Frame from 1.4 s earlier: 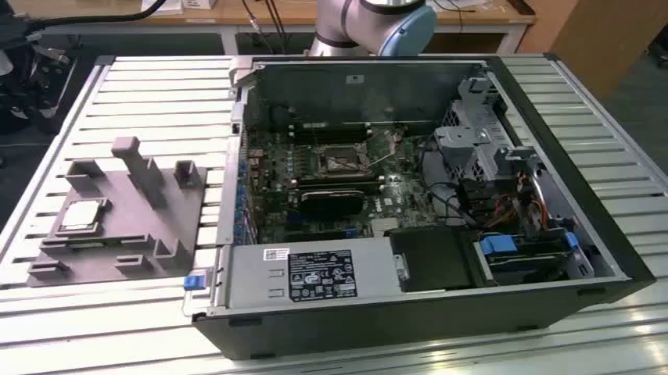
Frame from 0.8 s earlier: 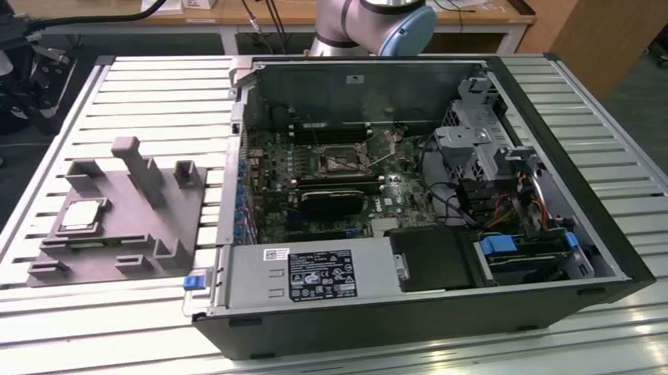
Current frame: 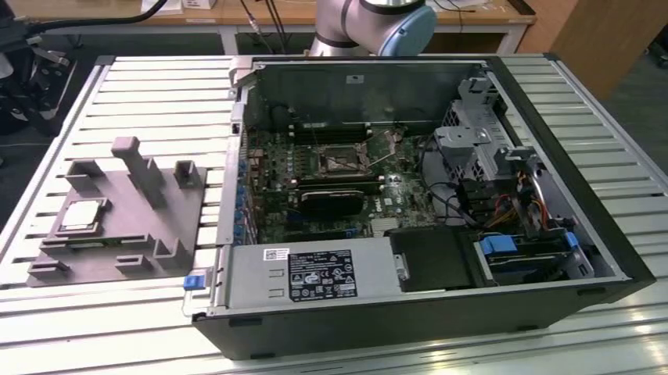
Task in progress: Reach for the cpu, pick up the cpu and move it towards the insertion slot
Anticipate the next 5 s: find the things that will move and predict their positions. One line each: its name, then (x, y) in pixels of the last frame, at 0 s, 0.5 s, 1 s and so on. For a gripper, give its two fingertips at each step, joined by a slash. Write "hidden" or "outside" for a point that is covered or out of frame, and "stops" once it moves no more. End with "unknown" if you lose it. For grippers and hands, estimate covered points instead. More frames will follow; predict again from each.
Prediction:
black robot gripper: (49, 134)/(55, 133) (49, 136)/(56, 135) (50, 138)/(56, 137) (50, 140)/(56, 139) (50, 142)/(56, 141) (51, 146)/(57, 145) (51, 149)/(57, 148) (51, 153)/(57, 152) (52, 158)/(58, 157) (53, 162)/(59, 161) (53, 166)/(60, 165)

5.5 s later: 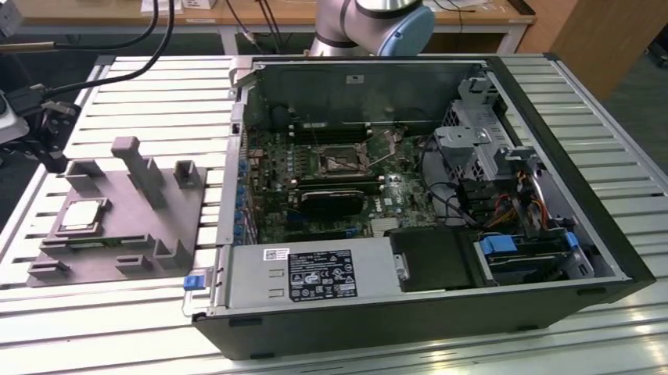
black robot gripper: (54, 171)/(61, 170) (55, 175)/(62, 174) (56, 179)/(62, 178) (57, 183)/(63, 182) (57, 187)/(64, 186) (57, 192)/(64, 191) (57, 196)/(64, 195) (58, 200)/(64, 199) (60, 205)/(66, 204) (62, 209)/(68, 208) (64, 211)/(71, 210)

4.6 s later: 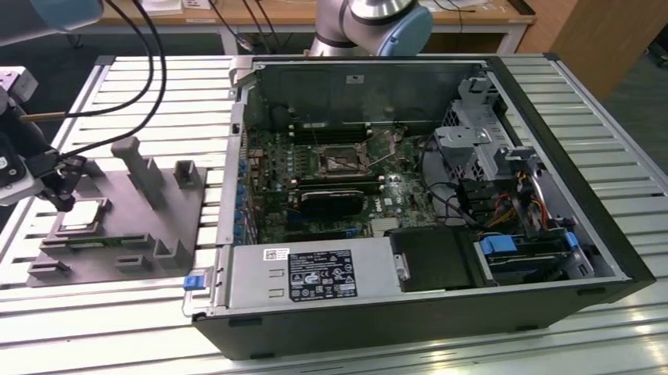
black robot gripper: (63, 209)/(69, 208) (65, 211)/(71, 210) (67, 214)/(73, 213) (69, 216)/(75, 215) (69, 216)/(75, 215) (65, 216)/(79, 214) (59, 215)/(85, 213) (52, 215)/(92, 212) stops

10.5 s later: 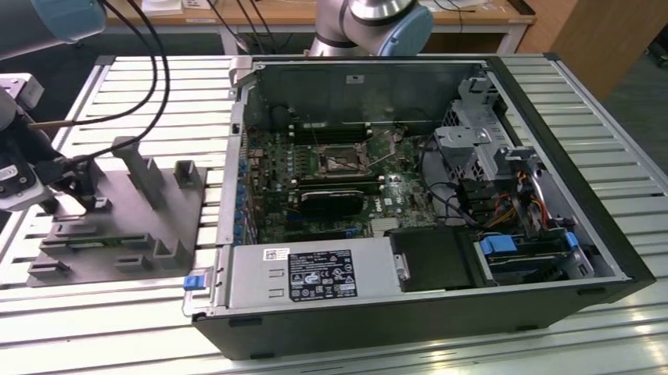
silver square CPU: (71, 205) (66, 202) (63, 199) (59, 196) (56, 192) (54, 189) (51, 186) (48, 182) (44, 179) (40, 176) (37, 172)
black robot gripper: (51, 210)/(90, 207) (48, 207)/(87, 204) (44, 204)/(83, 201) (41, 202)/(81, 198) (37, 199)/(78, 195) (34, 195)/(75, 192) (31, 192)/(73, 188) (28, 189)/(70, 185) (24, 185)/(67, 182) (20, 181)/(63, 178) (15, 177)/(60, 173)

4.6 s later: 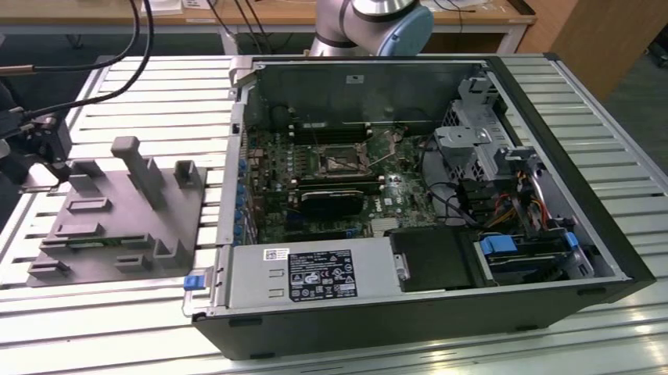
silver square CPU: (40, 175) (36, 171) (32, 167) (27, 162) (22, 157) (17, 152) (11, 146) (5, 139) (1, 132) hidden hidden
black robot gripper: (19, 180)/(63, 177) (14, 176)/(59, 173) (10, 172)/(55, 168) (5, 167)/(51, 163) (2, 162)/(47, 158) (0, 157)/(42, 153) (0, 151)/(37, 147) (0, 144)/(31, 140) (0, 136)/(25, 132) (0, 130)/(20, 126) outside

